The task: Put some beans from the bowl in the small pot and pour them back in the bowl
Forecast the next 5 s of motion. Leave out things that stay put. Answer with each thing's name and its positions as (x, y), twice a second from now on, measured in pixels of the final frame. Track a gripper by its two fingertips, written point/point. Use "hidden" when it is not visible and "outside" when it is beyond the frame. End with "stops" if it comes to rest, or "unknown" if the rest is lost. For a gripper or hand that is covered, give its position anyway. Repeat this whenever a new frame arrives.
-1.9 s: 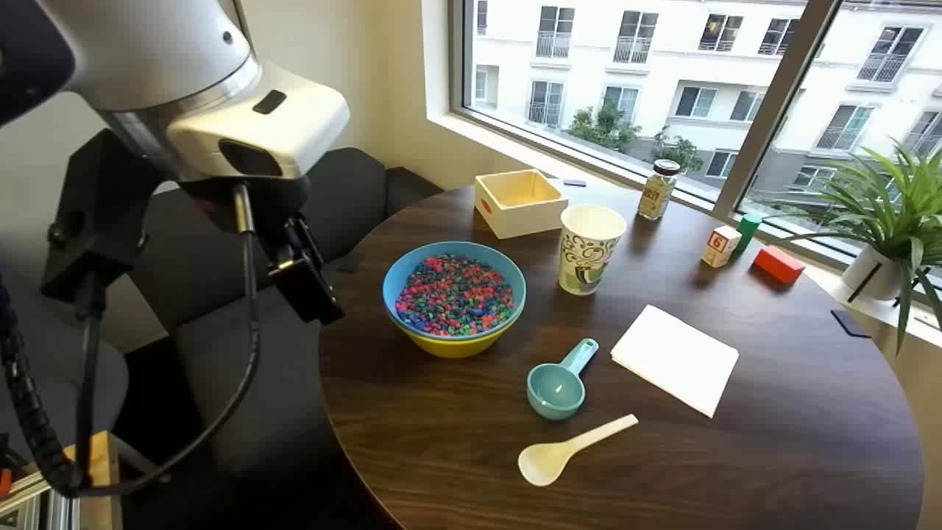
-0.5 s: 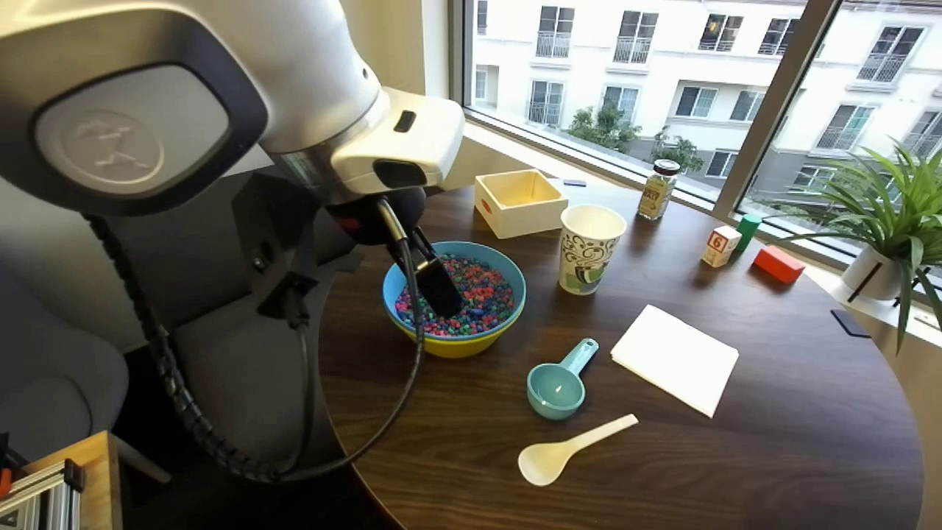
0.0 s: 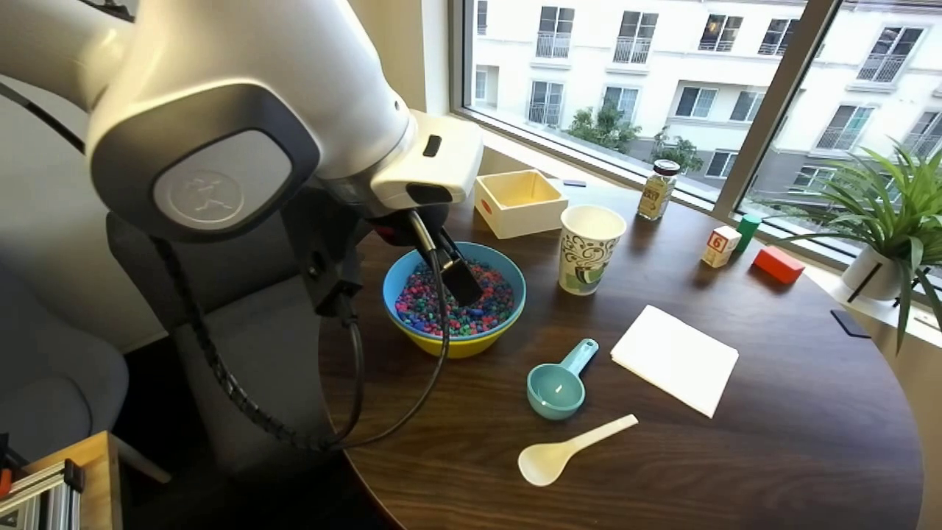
gripper: (473, 297)/(440, 251) (475, 306)/(448, 267) (469, 301)/(460, 289) (469, 294)/(466, 290) (497, 268)/(494, 264) (546, 324)/(543, 318) (551, 364)/(548, 357) (546, 386)/(544, 379) (550, 390)/(547, 381) (565, 403)/(548, 356) (575, 363)/(543, 295)

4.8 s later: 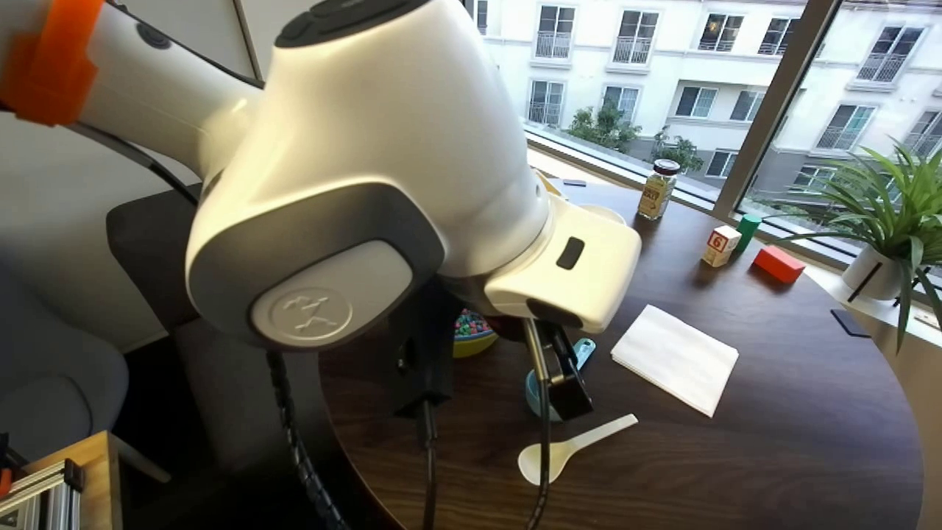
gripper: (576, 398)/(549, 328) (550, 295)/(516, 237) (492, 290)/(462, 239) (481, 311)/(451, 262) (476, 319)/(456, 288) (472, 308)/(467, 301) (484, 284)/(479, 277) (520, 261)/(514, 253) (555, 326)/(549, 316) (549, 367)/(544, 357) (550, 383)/(544, 373)

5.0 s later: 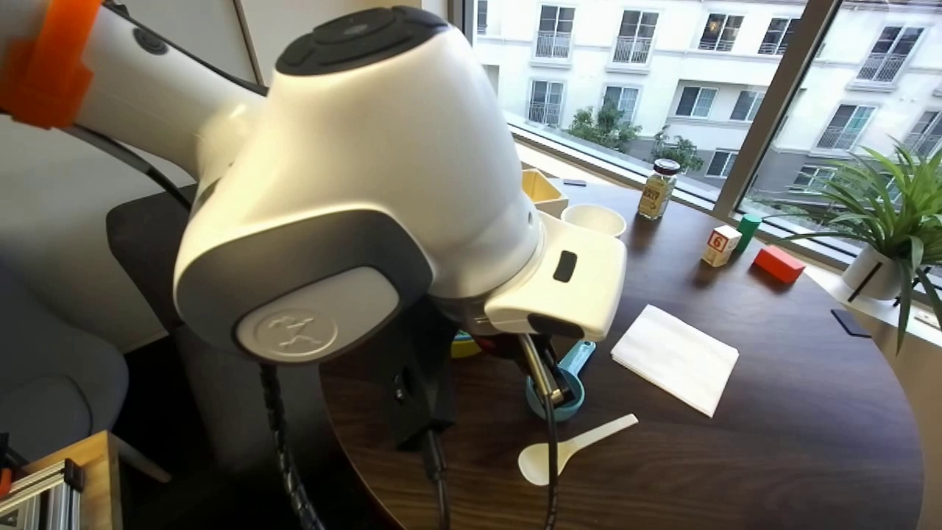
gripper: (550, 383)/(544, 373) (554, 393)/(548, 382) (561, 402)/(544, 372) (584, 402)/(543, 337) (590, 386)/(541, 326) (601, 388)/(550, 329) (604, 389)/(550, 335) (606, 389)/(556, 347) (587, 377)/(567, 361) (586, 373)/(570, 361) (601, 359)/(585, 347)

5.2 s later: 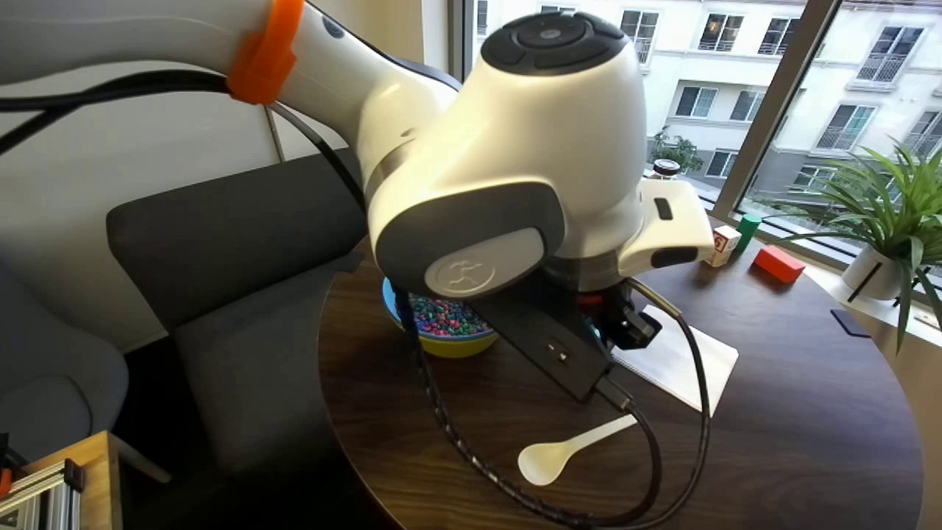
teal measuring cup: hidden (559, 279) (524, 225) (509, 234) (512, 238) (511, 233) (503, 225) (496, 217) (465, 213) (451, 210) (446, 208)
gripper: (608, 341)/(591, 329) (600, 275)/(583, 266) (561, 213)/(545, 208) (538, 212)/(521, 210) (539, 212)/(522, 214) (544, 211)/(526, 216) (526, 200)/(510, 206) (514, 190)/(498, 197) (484, 191)/(469, 200) (461, 192)/(448, 202) (462, 190)/(449, 201)

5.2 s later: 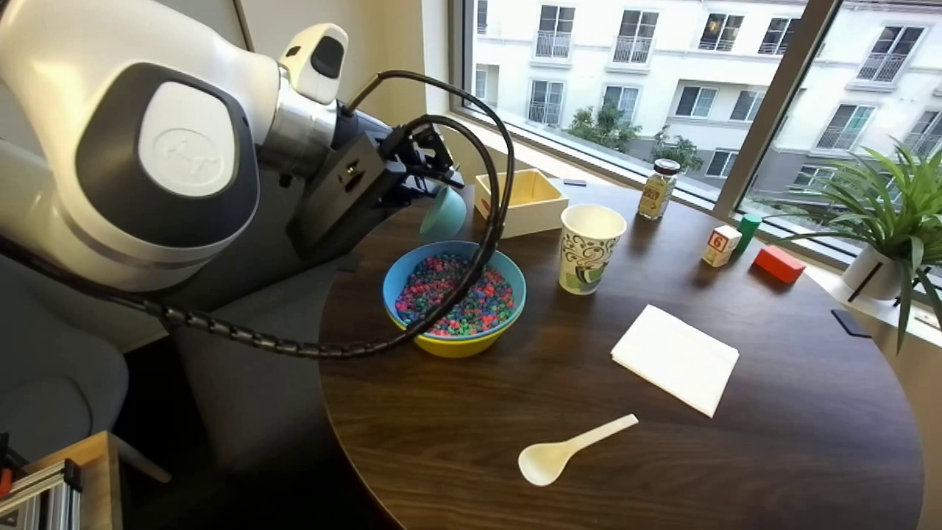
teal measuring cup: (445, 208) (448, 197) (451, 185) (454, 175) (457, 167) (459, 160) (463, 147) (464, 137) (457, 126) (457, 119) (467, 123)
gripper: (458, 183)/(446, 194) (454, 168)/(443, 182) (455, 158)/(446, 175) (456, 152)/(450, 171) (458, 146)/(454, 165) (459, 145)/(457, 165) (461, 134)/(461, 155) (465, 123)/(465, 145) (457, 111)/(459, 133) (457, 107)/(460, 129) (463, 108)/(466, 130)

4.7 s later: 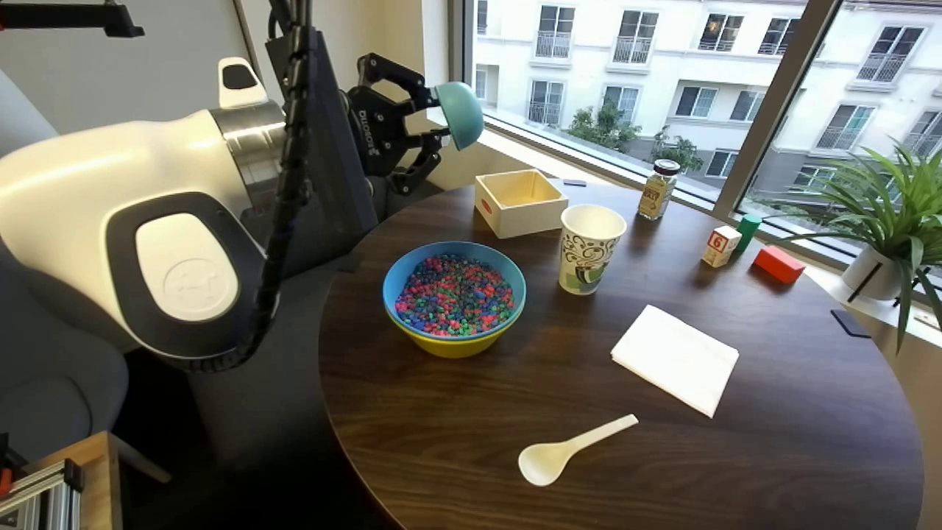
teal measuring cup: (458, 115) (474, 130) (506, 166) (533, 206) (542, 247) (547, 263) (566, 305) (570, 330) (561, 348) (552, 366) (544, 378)
gripper: (457, 104)/(461, 127) (475, 112)/(478, 135) (517, 133)/(513, 155) (550, 169)/(538, 185) (568, 210)/(552, 219) (572, 222)/(555, 229) (608, 271)/(588, 272) (615, 304)/(595, 298) (602, 343)/(584, 332) (592, 355)/(575, 343) (584, 366)/(568, 353)

